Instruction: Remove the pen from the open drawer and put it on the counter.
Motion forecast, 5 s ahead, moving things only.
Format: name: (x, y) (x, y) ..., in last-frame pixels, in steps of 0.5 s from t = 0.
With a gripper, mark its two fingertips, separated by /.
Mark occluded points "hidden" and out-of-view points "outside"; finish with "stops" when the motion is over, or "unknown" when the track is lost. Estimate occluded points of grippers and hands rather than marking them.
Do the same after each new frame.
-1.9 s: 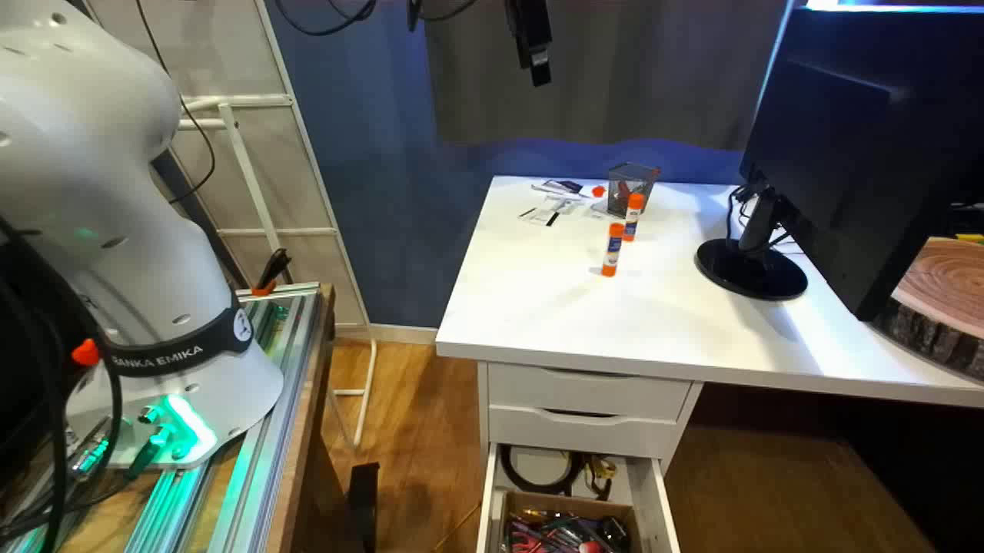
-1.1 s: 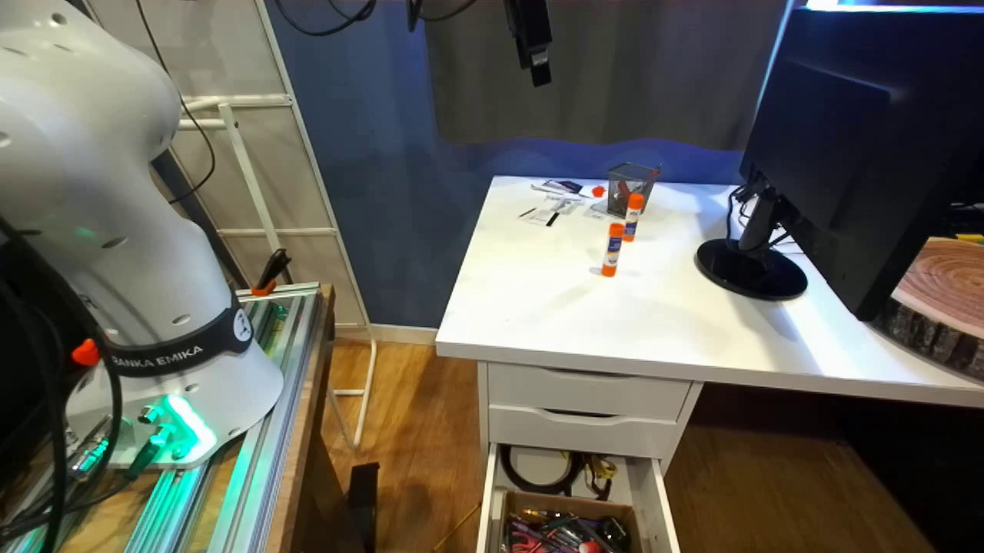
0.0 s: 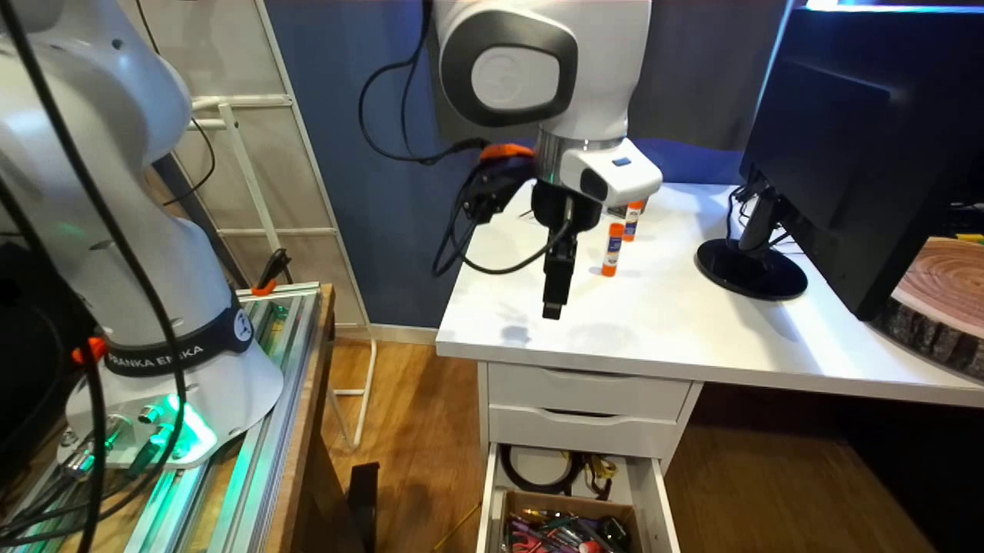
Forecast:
gripper: (553, 315)/(557, 275) (554, 405)/(560, 359) (558, 405)/(563, 358) (560, 481)/(564, 423) (551, 548)/(555, 483) outside/(560, 496) outside/(561, 498) outside/(561, 510) outside/(565, 534) outside/(567, 539) outside/(567, 548)

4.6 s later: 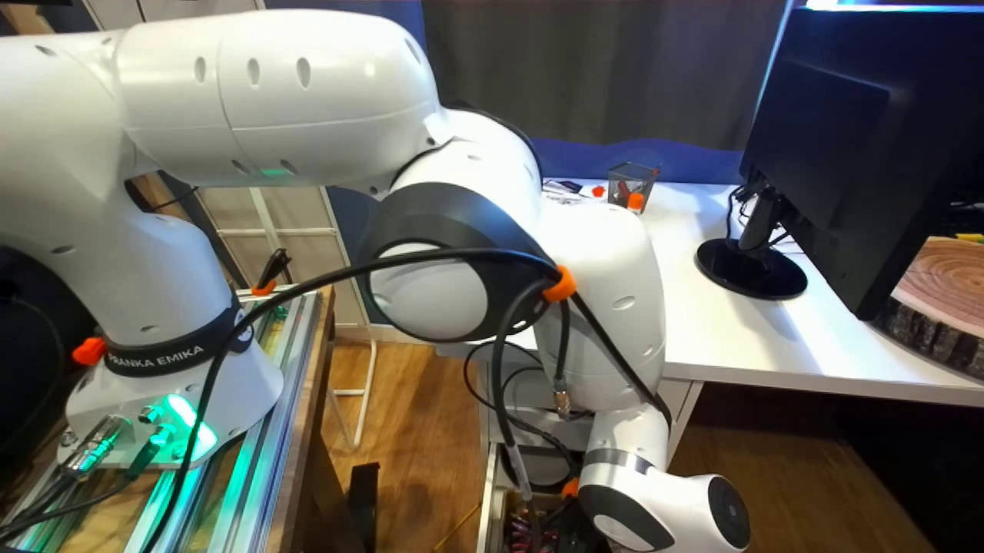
purple pen: (535, 535) (535, 533) (535, 532) (531, 527) hidden hidden (540, 445) (545, 417) (553, 287) (545, 243) (554, 257)
gripper: outside/(567, 540) outside/(567, 548) outside/(565, 549) (557, 551)/(559, 545) outside/(557, 547) (557, 519)/(559, 509) (548, 456)/(549, 447) (564, 441)/(565, 431) (590, 288)/(589, 280) (574, 245)/(572, 238) (579, 261)/(578, 254)

